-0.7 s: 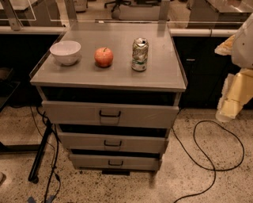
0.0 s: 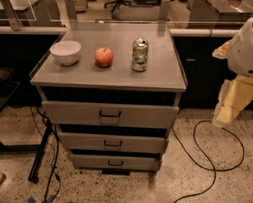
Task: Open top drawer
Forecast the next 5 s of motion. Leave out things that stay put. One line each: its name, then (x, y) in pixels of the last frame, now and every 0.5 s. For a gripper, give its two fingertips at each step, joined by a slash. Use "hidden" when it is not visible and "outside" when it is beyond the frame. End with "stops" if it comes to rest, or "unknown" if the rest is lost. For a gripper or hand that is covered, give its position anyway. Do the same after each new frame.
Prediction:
robot gripper with yellow fingers: (219, 124)/(213, 55) (203, 139)/(199, 68) (187, 153)/(184, 81) (167, 164)/(170, 97) (152, 166)/(158, 104) (146, 165)/(153, 106) (137, 160)/(144, 107) (130, 153)/(137, 103) (127, 148)/(134, 101) (126, 148)/(134, 101) (126, 146)/(133, 101)

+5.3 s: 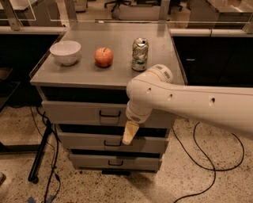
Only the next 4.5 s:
grey drawer with black handle: (111, 104) (111, 104) (111, 104) (111, 105) (111, 109) (110, 117) (109, 126) (108, 129) (107, 134) (106, 145)
robot gripper with yellow fingers: (126, 143)/(132, 100) (125, 140)/(131, 99) (125, 142)/(132, 101) (126, 144)/(132, 104) (128, 148)/(134, 107) (134, 158)/(141, 116) (140, 168)/(147, 125) (144, 175)/(152, 131) (148, 184)/(157, 138) (159, 201)/(168, 155)

